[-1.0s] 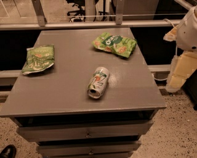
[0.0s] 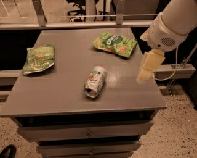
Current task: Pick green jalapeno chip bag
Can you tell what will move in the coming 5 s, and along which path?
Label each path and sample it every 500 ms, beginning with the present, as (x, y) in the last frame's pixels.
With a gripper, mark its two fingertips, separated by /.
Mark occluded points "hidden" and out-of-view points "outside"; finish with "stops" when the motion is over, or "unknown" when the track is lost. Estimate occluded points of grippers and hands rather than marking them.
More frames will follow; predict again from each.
green jalapeno chip bag: (39, 60) (39, 60) (39, 60) (39, 60) (39, 60) (39, 60) (39, 60) (37, 60) (32, 63) (33, 62) (38, 59)
robot gripper with yellow fingers: (140, 82)/(140, 74) (111, 75)/(113, 68) (97, 73)/(99, 66) (88, 73)/(91, 67) (68, 71)/(71, 64) (51, 68)/(55, 62) (40, 66)/(45, 60) (34, 67)/(39, 61) (35, 64)/(36, 61) (36, 61)/(37, 60) (39, 56)/(40, 56)

